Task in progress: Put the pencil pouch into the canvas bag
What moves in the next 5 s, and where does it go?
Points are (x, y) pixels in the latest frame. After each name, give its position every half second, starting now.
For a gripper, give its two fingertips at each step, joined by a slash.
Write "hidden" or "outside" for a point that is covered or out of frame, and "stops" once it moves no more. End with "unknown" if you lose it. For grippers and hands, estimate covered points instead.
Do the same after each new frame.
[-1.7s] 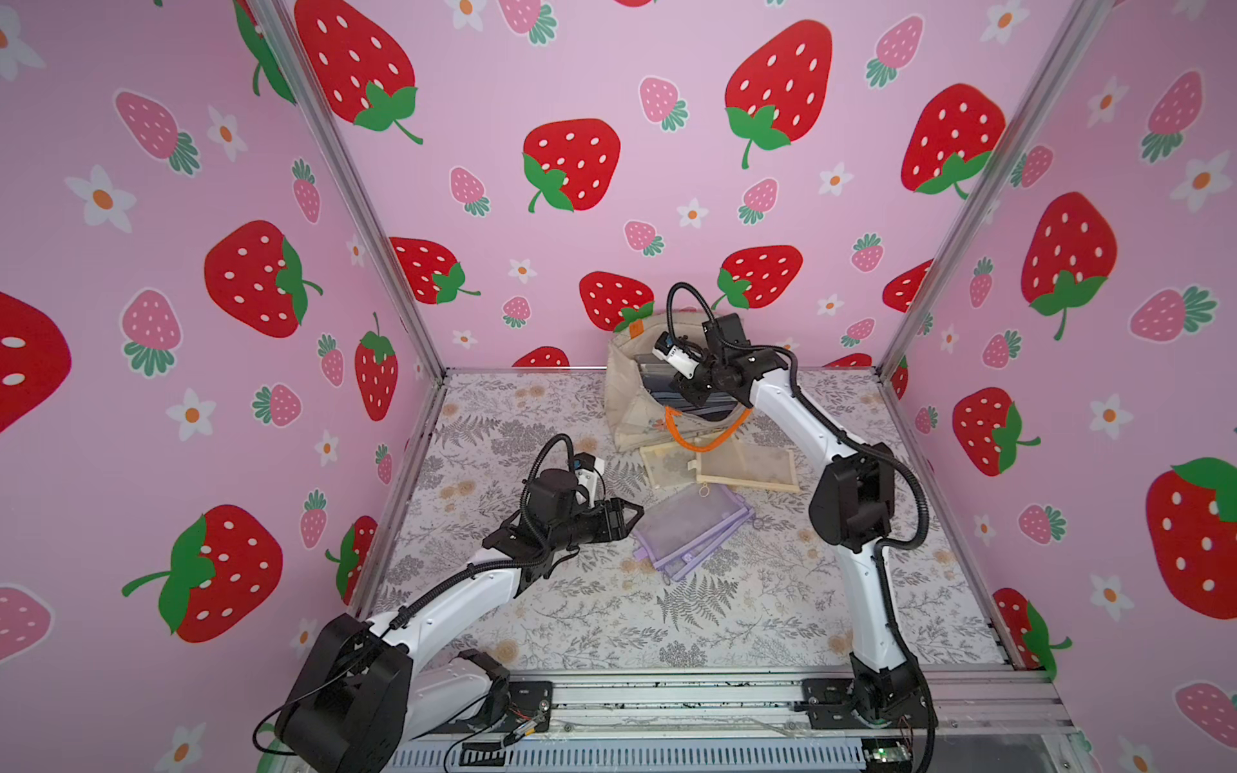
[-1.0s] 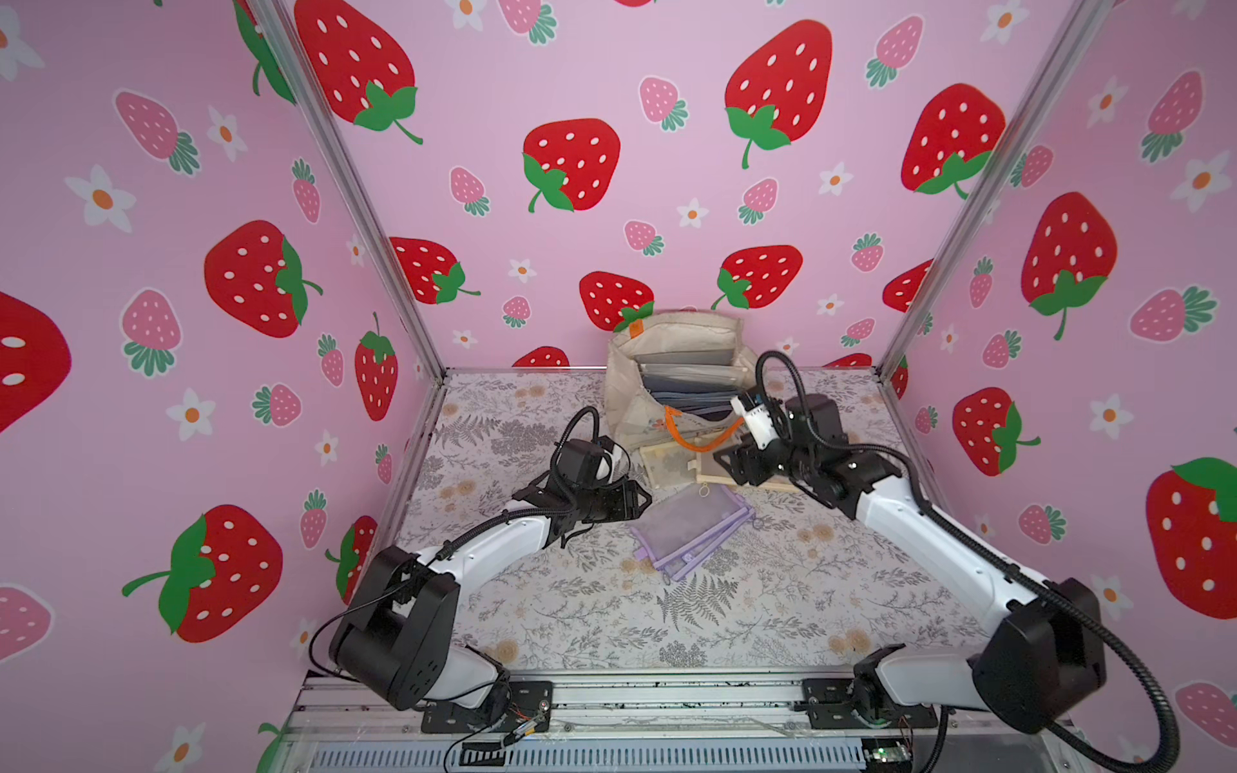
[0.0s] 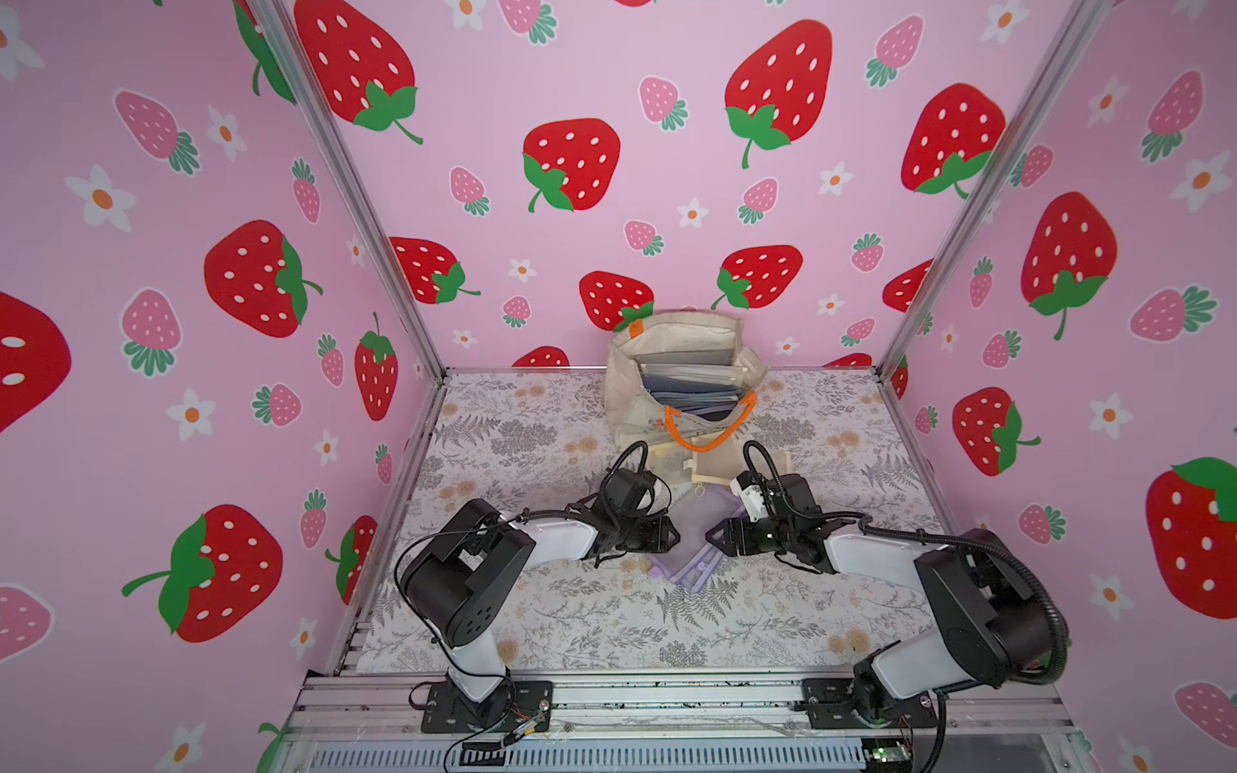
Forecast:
purple mesh pencil pouch: (690, 530) (691, 536) (692, 541) (693, 542) (689, 539) (682, 527) (693, 517) (704, 510) (711, 512) (714, 498) (715, 414)
robot's left gripper: (662, 540)/(680, 540) (676, 567)/(693, 568) (648, 543)/(668, 542) (671, 543)/(684, 542) (680, 534)/(680, 534) (670, 525)/(670, 525) (679, 517)/(679, 517) (697, 519)/(697, 519) (700, 518)/(700, 519) (694, 518)/(695, 518) (634, 505)/(668, 517)
robot's right gripper: (707, 537)/(730, 534) (704, 534)/(728, 533) (704, 536)/(726, 534) (704, 536)/(724, 534) (705, 537)/(726, 534) (714, 523)/(736, 516) (723, 507)/(740, 501) (719, 504)/(729, 495) (720, 501)/(723, 493) (722, 501)/(722, 500) (728, 408)/(730, 406)

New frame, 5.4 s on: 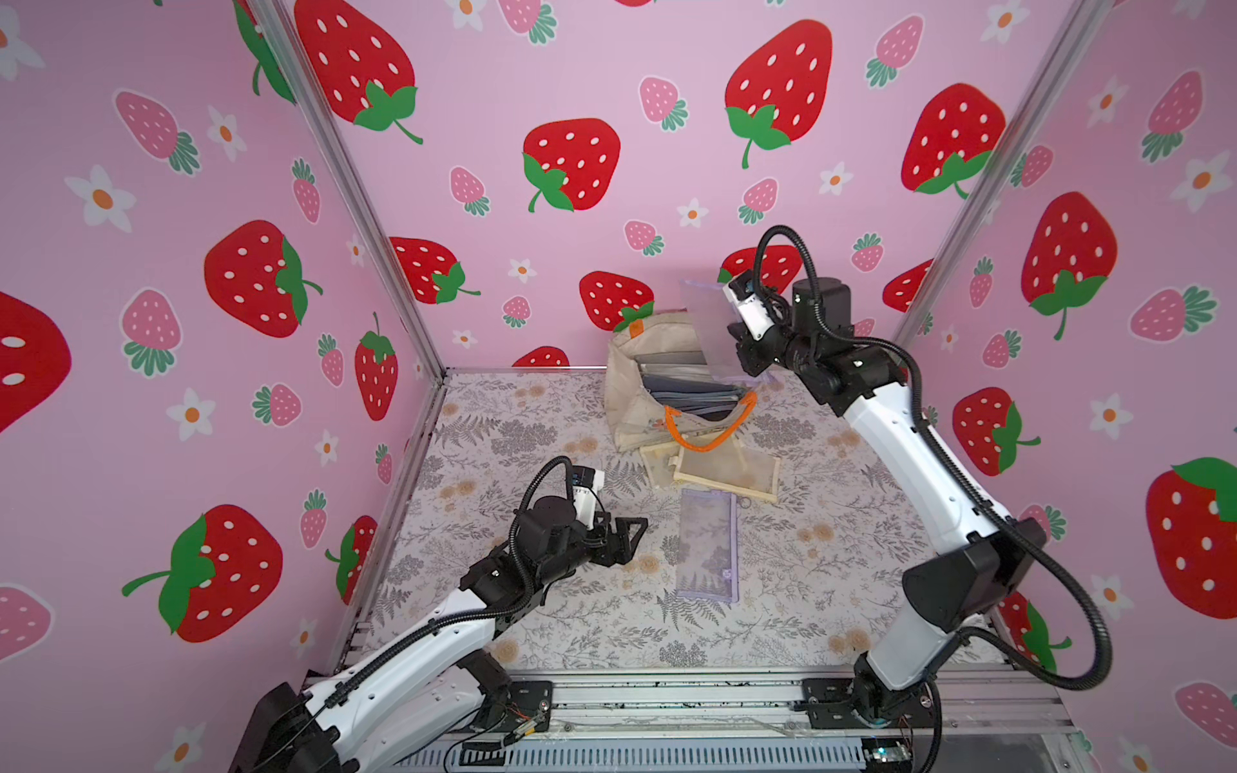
purple mesh pencil pouch: (715, 329) (680, 348) (675, 356) (678, 359) (675, 361) (675, 363) (679, 363) (680, 360) (691, 342) (703, 347) (700, 357)
robot's right gripper: (730, 329)/(733, 327) (700, 337)/(702, 335) (685, 359)/(687, 357) (687, 351)/(689, 348) (677, 367)/(678, 365) (669, 373)/(676, 367) (671, 367)/(692, 351) (682, 353)/(686, 350) (690, 340)/(692, 338) (705, 349)/(707, 349) (701, 351)/(703, 351)

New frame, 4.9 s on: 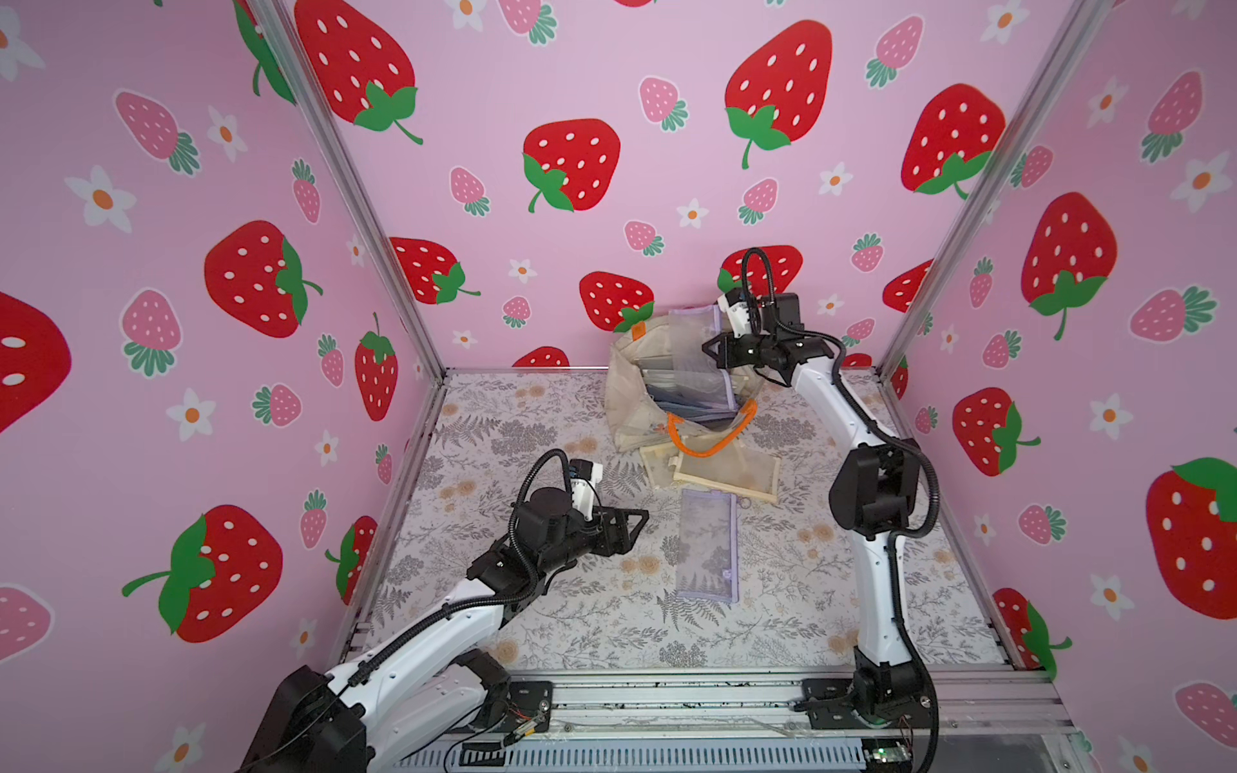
purple mesh pencil pouch: (702, 359) (696, 348) (688, 332) (677, 342) (677, 365) (679, 368) stops
robot's right gripper: (701, 348)/(703, 348) (695, 339)/(697, 337) (692, 326)/(694, 323) (679, 333)/(681, 330) (663, 358)/(664, 355) (667, 365)/(667, 362) (669, 368)/(672, 359) (664, 375)/(665, 371) (660, 378)/(664, 367) (675, 383)/(694, 353) (724, 511)/(752, 496)

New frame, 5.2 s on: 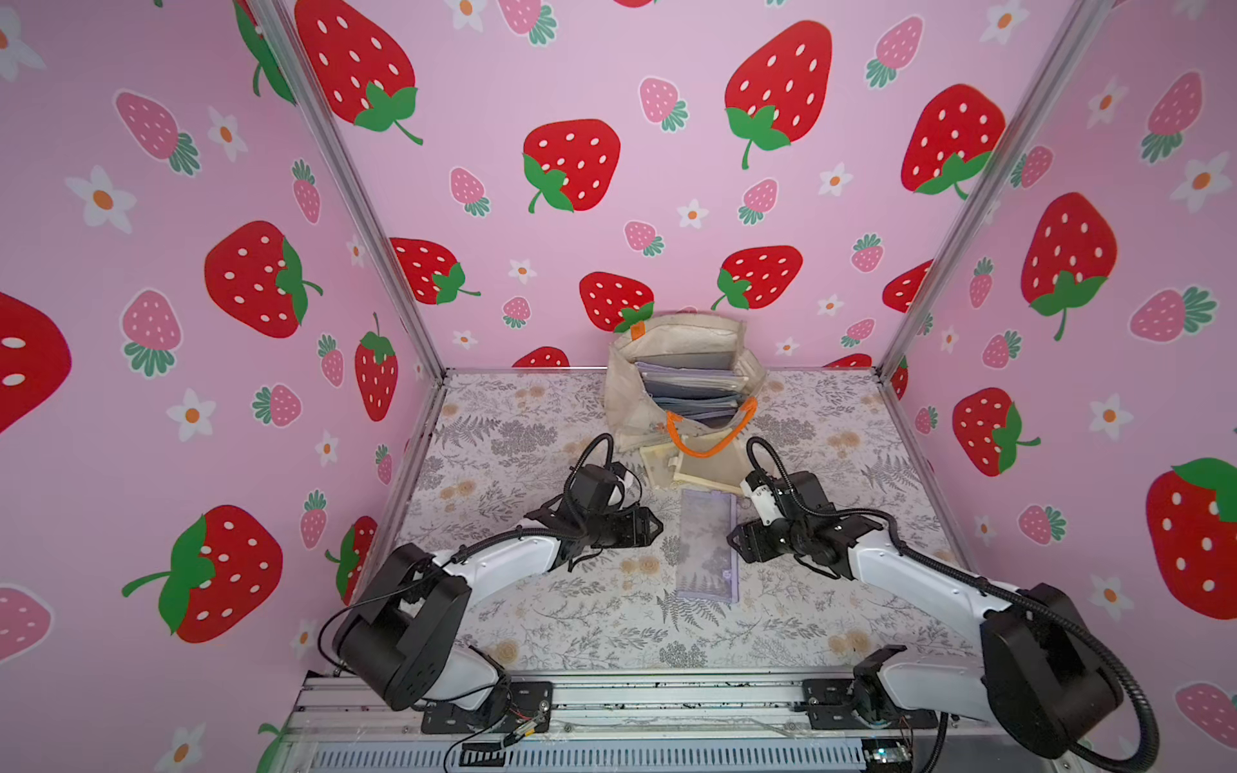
purple mesh pencil pouch: (707, 545) (707, 545) (712, 548) (703, 550) (693, 535) (690, 512) (694, 485) (695, 408) (684, 342) (685, 369) (686, 373)
robot's left gripper: (634, 530)/(662, 528) (665, 536)/(693, 534) (692, 541)/(710, 541) (691, 543)/(692, 543) (688, 525)/(689, 525) (682, 506)/(683, 506) (673, 506)/(682, 510) (617, 511)/(646, 515) (610, 512)/(638, 513) stops
robot's right gripper: (729, 539)/(757, 529) (724, 530)/(749, 531) (711, 525)/(734, 526) (717, 534)/(739, 536) (719, 531)/(741, 533) (711, 502)/(724, 492) (697, 494)/(698, 493) (723, 362)/(726, 359) (701, 345)/(703, 342) (694, 374)/(695, 371) (689, 393)/(698, 367)

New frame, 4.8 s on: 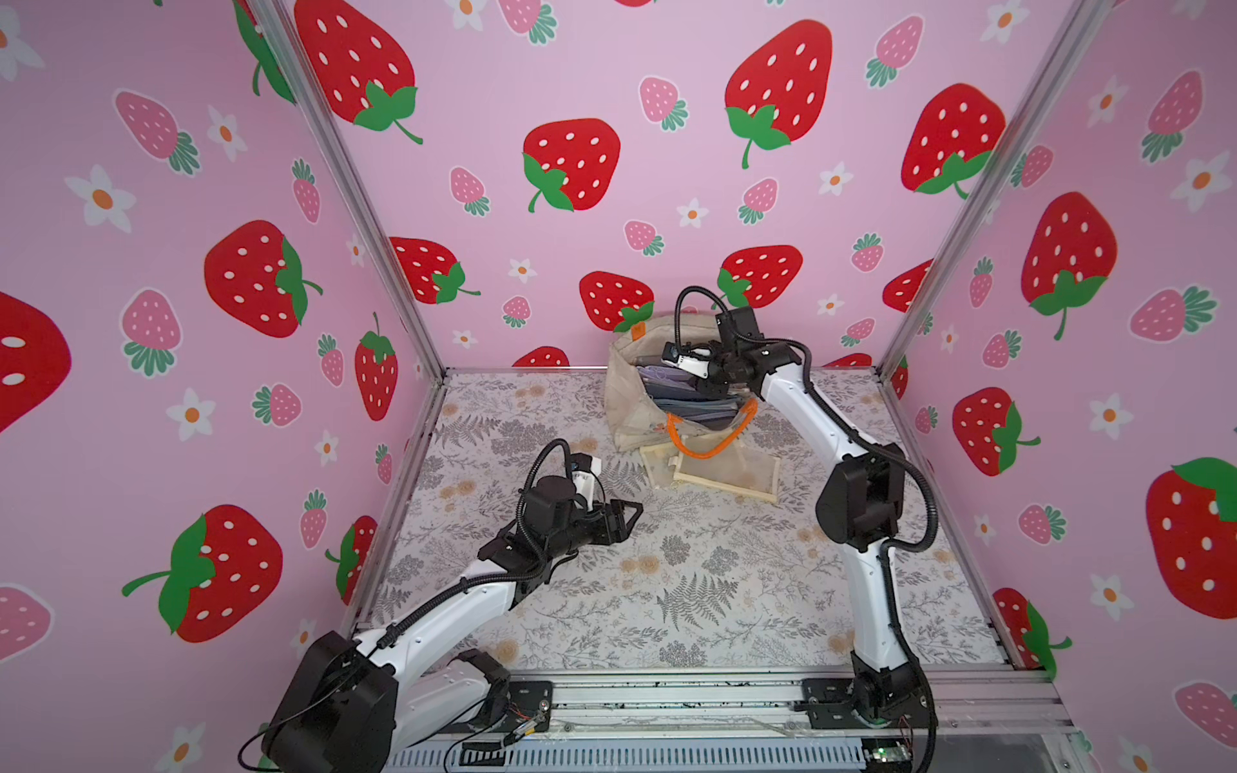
cream mesh pencil pouch: (729, 470) (729, 470) (729, 470) (729, 470) (729, 470) (724, 474) (718, 522) (709, 548) (707, 553) (709, 553) (709, 533)
cream mesh pencil pouch: (692, 464) (692, 464) (692, 464) (692, 464) (692, 464) (689, 465) (692, 494) (695, 514) stops
robot's left gripper: (614, 508)/(641, 508) (612, 506)/(638, 507) (603, 512)/(630, 511) (602, 516)/(628, 514) (603, 516)/(628, 514) (593, 511)/(617, 507) (586, 523)/(611, 517) (610, 546)/(636, 540) (651, 551)/(676, 547) (680, 541)/(686, 539) (672, 527)/(695, 525)
robot's right gripper: (689, 383)/(695, 364) (695, 381)/(713, 351) (769, 448)/(796, 441) (749, 446)/(763, 445) (729, 447)/(738, 448) (727, 463)/(736, 464) (722, 521)/(731, 521) (720, 518)/(737, 516) (715, 543)/(731, 541) (713, 544)/(720, 543) (718, 521)/(719, 520)

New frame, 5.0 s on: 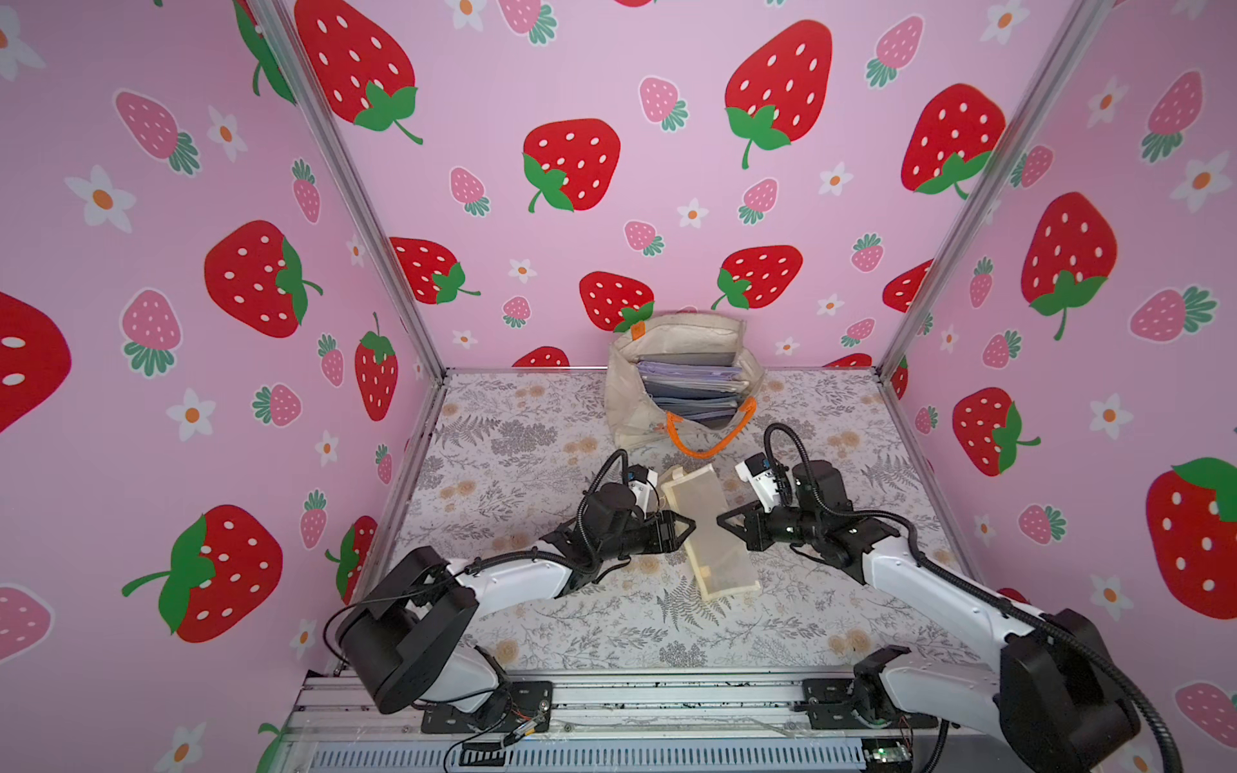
cream mesh pencil pouch: (709, 533) (722, 491) (726, 375) (705, 334) (688, 354) (686, 359) stops
robot's left gripper: (672, 527)/(695, 525) (639, 530)/(674, 530) (614, 538)/(649, 535) (605, 536)/(638, 528) (607, 533)/(638, 524) (606, 527)/(637, 519) (604, 522)/(634, 515) (596, 528)/(627, 521) (619, 540)/(649, 531) (642, 534)/(669, 524) (665, 516)/(687, 506)
robot's right gripper: (718, 521)/(719, 520) (725, 491)/(726, 490) (731, 372)/(733, 370) (708, 320)/(709, 317) (699, 358)/(700, 355) (689, 364)/(689, 362) (683, 384)/(687, 368) (699, 381)/(716, 352) (736, 503)/(757, 493) (716, 507)/(734, 502) (693, 514)/(708, 510)

